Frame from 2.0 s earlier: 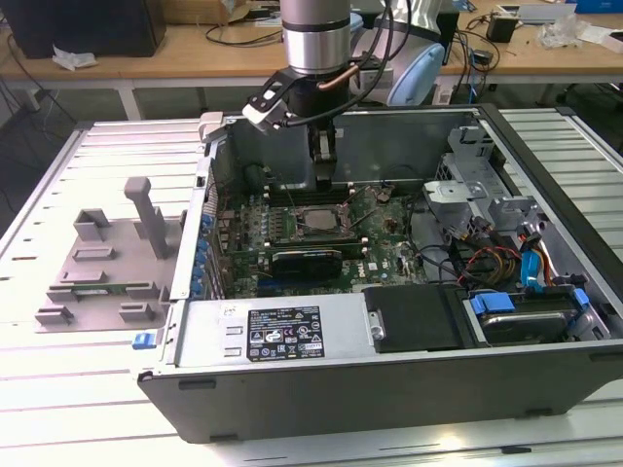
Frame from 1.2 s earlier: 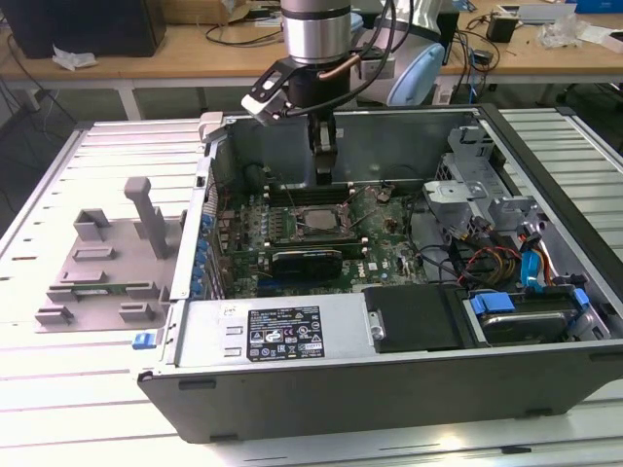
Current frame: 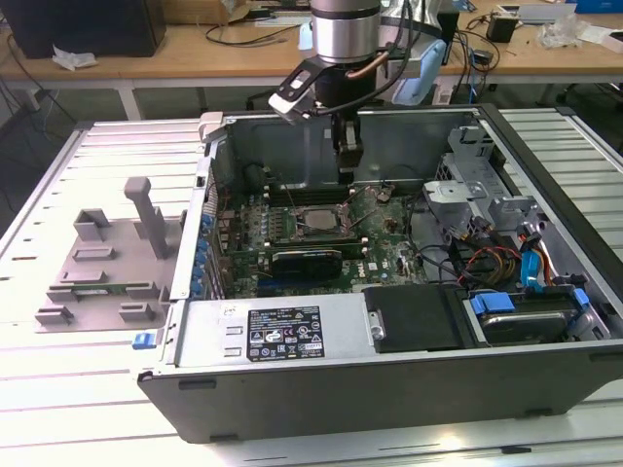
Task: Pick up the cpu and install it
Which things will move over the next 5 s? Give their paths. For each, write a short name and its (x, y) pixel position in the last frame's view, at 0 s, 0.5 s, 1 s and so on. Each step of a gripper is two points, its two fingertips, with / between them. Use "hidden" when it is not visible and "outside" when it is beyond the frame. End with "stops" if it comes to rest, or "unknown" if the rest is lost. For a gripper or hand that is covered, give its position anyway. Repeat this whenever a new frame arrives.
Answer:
gripper: (347, 184)/(347, 184) (362, 184)/(362, 184) (373, 184)/(373, 183) (384, 183)/(384, 183) (392, 183)/(392, 183) (392, 183)/(392, 183) (391, 187)/(391, 187) (390, 191)/(390, 191) (389, 194)/(389, 194) (388, 199)/(388, 198) (387, 201)/(387, 200)

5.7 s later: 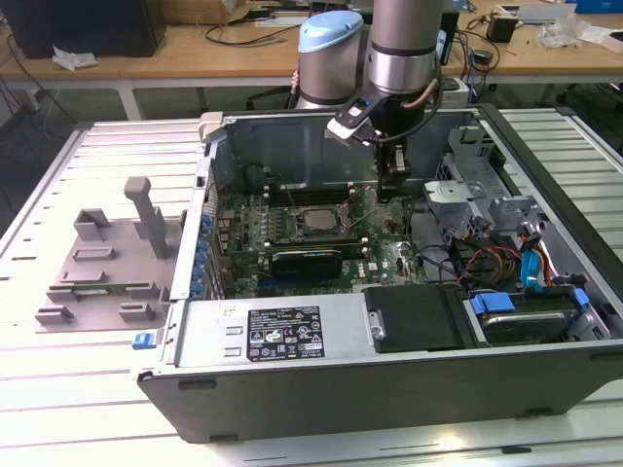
metal CPU socket load plate: (359, 207) (357, 206) (355, 206) (352, 205) (349, 204) (346, 203) (339, 206) (326, 215) (322, 219) stops
gripper: (385, 199)/(385, 199) (381, 199)/(381, 199) (375, 198)/(375, 198) (370, 197)/(370, 197) (366, 197)/(366, 197) (360, 196)/(360, 196) (354, 195)/(354, 195) (351, 195)/(351, 195) (351, 195)/(351, 195) (349, 195)/(349, 195) (344, 196)/(344, 196)

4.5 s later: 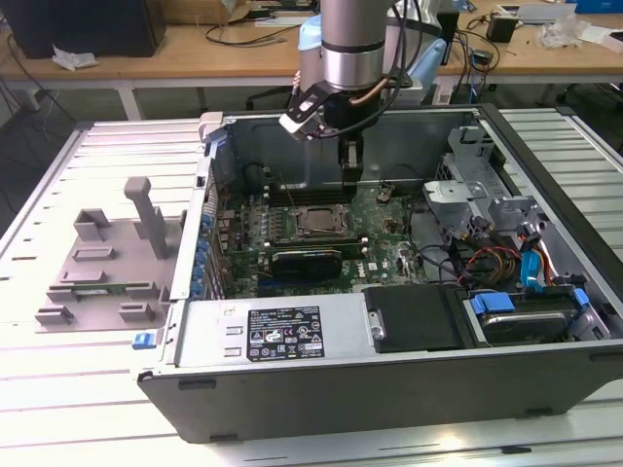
gripper: (349, 195)/(349, 195) (344, 196)/(344, 196) (335, 201)/(335, 201) (327, 205)/(327, 205) stops

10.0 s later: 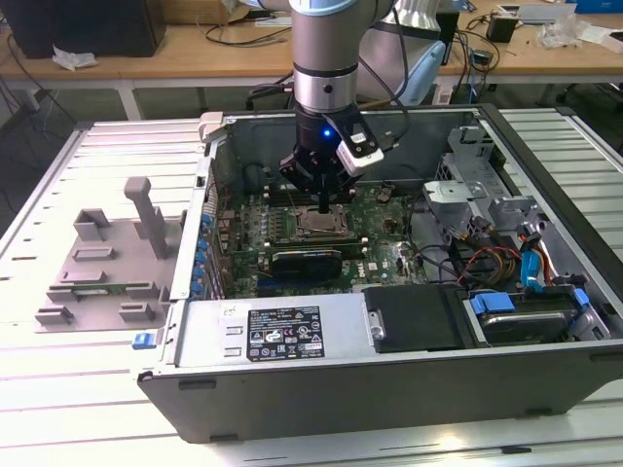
gripper: (324, 211)/(323, 211) (324, 211)/(323, 211) (320, 211)/(320, 211) (313, 211)/(312, 211) (302, 211)/(302, 211) (293, 211)/(293, 211) (285, 211)/(284, 211) (284, 211)/(284, 211) (284, 211)/(284, 211) (284, 210)/(283, 210) (283, 198)/(283, 198)

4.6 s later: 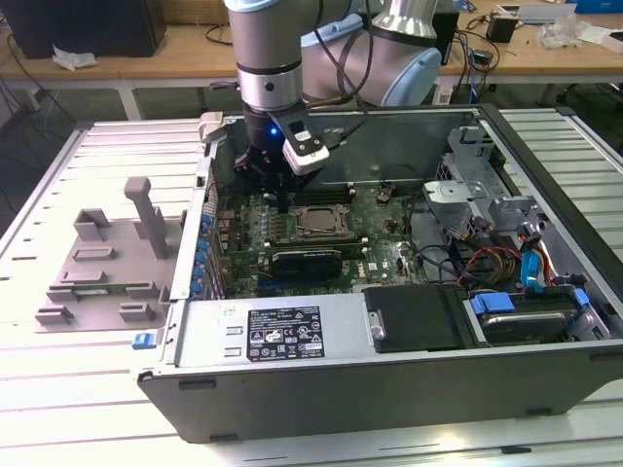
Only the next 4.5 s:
gripper: (284, 209)/(283, 209) (283, 197)/(283, 197) (276, 195)/(276, 195) (276, 190)/(276, 190) (276, 187)/(275, 187) (275, 185)/(275, 185) (276, 181)/(275, 181) (280, 182)/(279, 182) (290, 185)/(289, 185) (298, 187)/(297, 188)

